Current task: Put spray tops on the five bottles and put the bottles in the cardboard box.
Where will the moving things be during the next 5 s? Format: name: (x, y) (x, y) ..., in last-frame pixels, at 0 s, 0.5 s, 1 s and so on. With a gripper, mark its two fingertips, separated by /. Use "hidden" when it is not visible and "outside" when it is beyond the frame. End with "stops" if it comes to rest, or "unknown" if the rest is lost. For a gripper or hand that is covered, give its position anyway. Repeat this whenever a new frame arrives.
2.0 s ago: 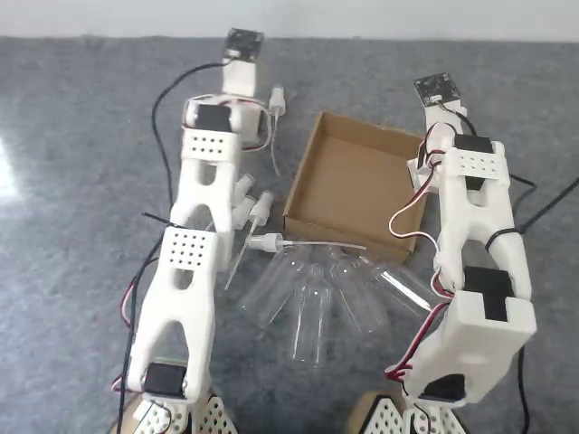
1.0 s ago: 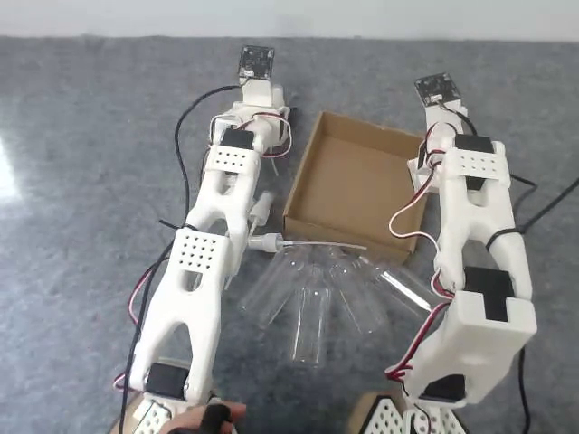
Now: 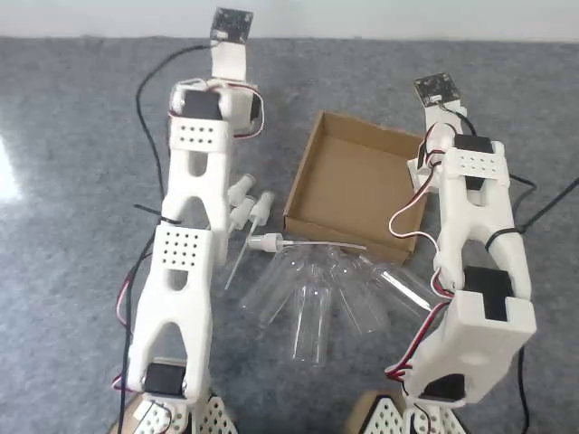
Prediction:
cardboard box: (356, 187) (347, 187) (338, 187) stops
white spray top: (293, 242) (289, 247) (284, 252) stops
left gripper: (232, 108)/(244, 110) (210, 148)/(223, 151) (189, 188)/(202, 192) (180, 204)/(193, 209) (179, 206)/(193, 210) (181, 207)/(203, 209) (181, 208)/(201, 210) (181, 207)/(205, 211) (182, 208)/(207, 214) (185, 212)/(207, 217) (187, 216)/(206, 221)
right gripper: (423, 185)/(445, 176) (413, 180)/(434, 170) (402, 176)/(423, 163) (398, 174)/(418, 160) (398, 174)/(418, 160) (426, 187)/(448, 172) (470, 215)/(496, 199) (448, 226)/(478, 207) (447, 231)/(478, 213) (460, 234)/(490, 218) (472, 237)/(502, 224)

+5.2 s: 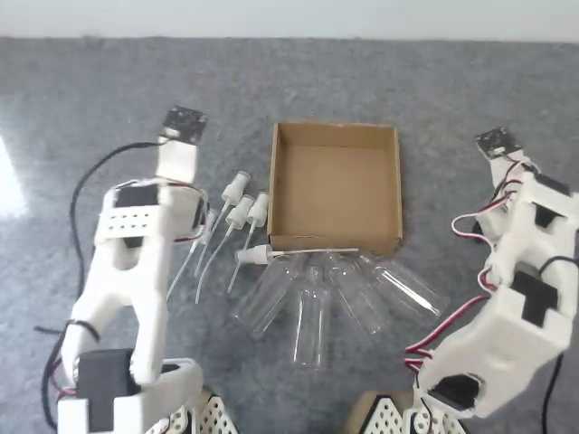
white spray top: (195, 242) (190, 250) (184, 248) (181, 248) (182, 251) (182, 253) hidden hidden hidden (166, 222) (150, 175)
left gripper: (188, 217)/(206, 222) (193, 222)/(209, 227) (187, 218)/(205, 224) (183, 215)/(202, 222) (182, 215)/(199, 220) (181, 215)/(196, 218) (179, 208)/(195, 211) (177, 202)/(193, 205) (175, 200)/(193, 202) (166, 179)/(185, 181) (128, 127)/(153, 121)
right gripper: (478, 239)/(507, 226) (474, 240)/(504, 227) (479, 232)/(503, 219) (480, 226)/(502, 212) (478, 223)/(501, 208) (476, 221)/(500, 205) (476, 221)/(500, 205) (475, 222)/(499, 207) (474, 231)/(498, 216) (467, 197)/(493, 185) (360, 198)/(387, 178)

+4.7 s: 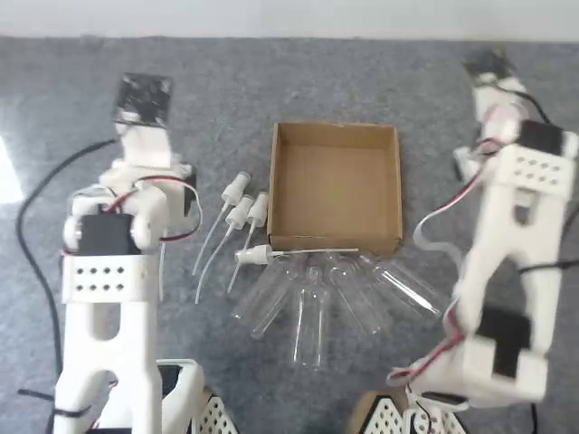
white spray top: (166, 222) (140, 145) (127, 118) (167, 132) (187, 143) (210, 159) (245, 175) (255, 170) (260, 164) (259, 156) (254, 129)
clear plastic bottle: hidden hidden hidden (253, 233) (256, 232) (261, 229) (274, 215) (276, 205) (276, 200) (273, 193) (264, 168)
left gripper: (159, 166)/(179, 167) (108, 101)/(136, 90) (85, 72)/(115, 59) (127, 80)/(156, 68) (152, 91)/(180, 80) (182, 111)/(208, 102) (220, 133)/(245, 127) (233, 139)/(263, 139) (218, 139)/(262, 142) (191, 149)/(248, 153) (203, 205)/(254, 214)
right gripper: (462, 172)/(490, 161) (291, 215)/(318, 190) (226, 250)/(255, 222) (229, 249)/(262, 217) (229, 246)/(262, 211) (227, 243)/(260, 203) (236, 218)/(267, 176) (245, 206)/(274, 167) (245, 198)/(277, 163) (239, 183)/(277, 156) (235, 151)/(277, 133)

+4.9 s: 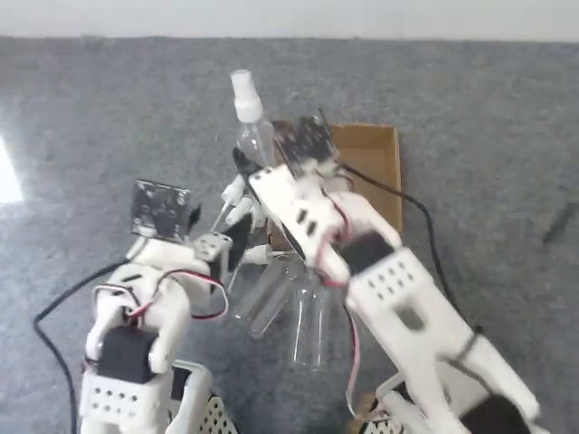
white spray top: (254, 128) (255, 132) (264, 131) (282, 113) (296, 113) (296, 121) (299, 121) stops
clear plastic bottle: (264, 167) (262, 172) (262, 174) (278, 149) (294, 144) (296, 146) (299, 146) stops
left gripper: (200, 206)/(251, 213) (214, 199)/(270, 219) (201, 200)/(257, 214) (172, 199)/(210, 200) (165, 199)/(196, 196) stops
right gripper: (234, 149)/(277, 132) (236, 156)/(278, 137) (242, 149)/(285, 127) (261, 125)/(297, 112) (277, 126)/(310, 116) (276, 127)/(311, 118) (279, 127)/(314, 118) (283, 127)/(320, 118) (282, 126)/(324, 116) (288, 124)/(331, 112) (293, 121)/(338, 107)

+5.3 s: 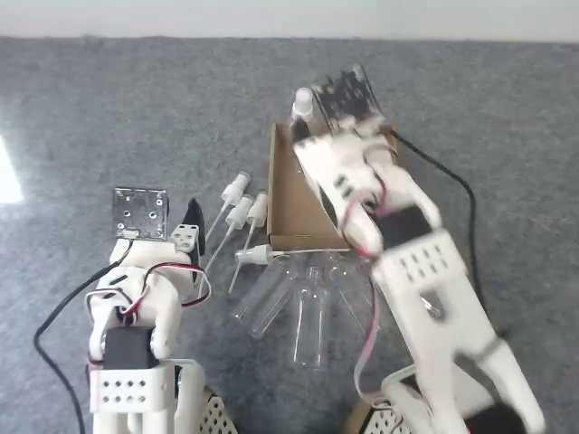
clear plastic bottle: (406, 288) (406, 288) (406, 288) (406, 288) (406, 288) (406, 288) (406, 288) (406, 288) (404, 288) (441, 288) (485, 277)
left gripper: (165, 200)/(193, 198) (156, 211)/(183, 207) (148, 223)/(174, 217) (148, 225)/(172, 219) (151, 226)/(174, 222) (152, 226)/(175, 224) (152, 226)/(175, 224) (152, 226)/(175, 224) (152, 226)/(175, 224) (152, 226)/(175, 224) (154, 237)/(175, 237)
right gripper: (297, 119)/(342, 105) (334, 174)/(367, 164) (372, 228)/(393, 223) (379, 252)/(397, 247) (384, 255)/(401, 251) (390, 271)/(414, 258) (390, 292)/(418, 270) (391, 299)/(418, 276) (395, 304)/(419, 280) (435, 308)/(457, 284) (473, 294)/(501, 279)

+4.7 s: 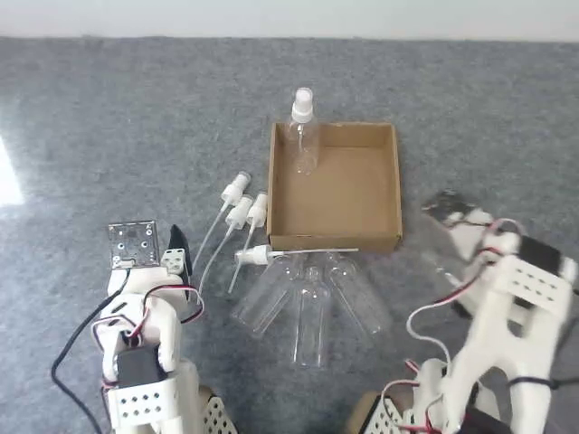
white spray top: (225, 208) (225, 208) (225, 208) (223, 211) (214, 206) (208, 203) hidden hidden hidden (164, 197) (161, 145)
clear plastic bottle: (463, 288) (499, 269) (509, 253) (510, 256) (510, 258) (510, 258) hidden hidden hidden hidden hidden
left gripper: (152, 226)/(175, 224) (156, 244)/(175, 246) (163, 217)/(185, 221) (201, 192)/(225, 197) (223, 178)/(245, 187) (212, 182)/(226, 189) (188, 192)/(204, 197) (184, 213)/(201, 218) (184, 213)/(201, 218) (142, 146)/(169, 143) (116, 95)/(145, 84)
right gripper: (457, 309)/(479, 286) (484, 284)/(515, 275) (489, 264)/(522, 253) (488, 271)/(522, 255) (487, 276)/(522, 256) (484, 271)/(518, 252) (478, 260)/(509, 242) (485, 249)/(513, 231) (486, 239)/(514, 225) (394, 186)/(423, 168) (242, 254)/(273, 225)

